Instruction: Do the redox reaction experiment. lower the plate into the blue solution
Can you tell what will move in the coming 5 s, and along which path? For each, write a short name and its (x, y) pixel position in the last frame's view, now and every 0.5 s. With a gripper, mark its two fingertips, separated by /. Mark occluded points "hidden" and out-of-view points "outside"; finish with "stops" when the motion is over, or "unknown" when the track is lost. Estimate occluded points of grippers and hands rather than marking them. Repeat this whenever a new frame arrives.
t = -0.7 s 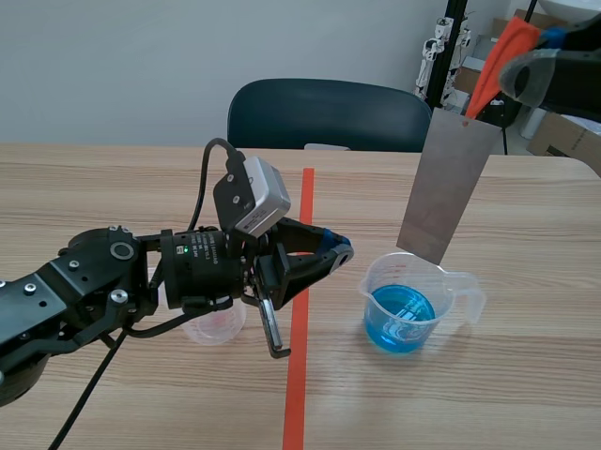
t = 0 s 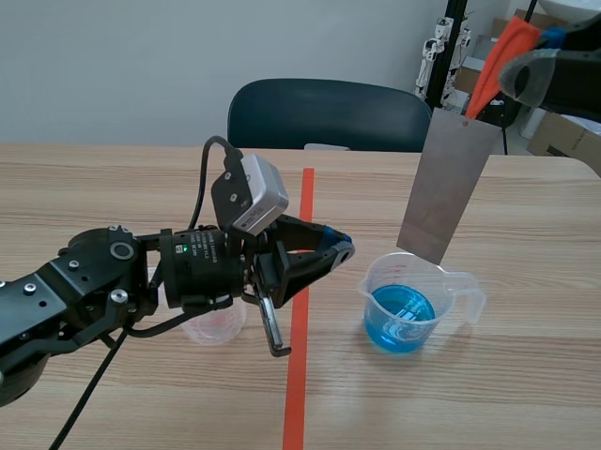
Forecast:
metal plate with orange tape tab: (448, 174) (442, 191) (437, 208) (435, 221) (434, 233) (431, 246) (418, 257) (408, 265) stops
robot's left gripper: (345, 241)/(345, 241) (333, 243)/(339, 255) (263, 253)/(280, 302) (201, 273)/(221, 356) (108, 292)/(142, 375) (69, 311)/(107, 411) (27, 356)/outside (16, 389)/outside (23, 391)/outside (32, 378)/outside (32, 378)/outside
robot's right gripper: (520, 60)/(520, 59) (515, 81)/(515, 80) (497, 104)/(497, 103) (502, 116)/(502, 115) (487, 148)/(487, 146) (479, 165)/(479, 163) (450, 194)/(450, 193) (438, 201)/(439, 200) stops

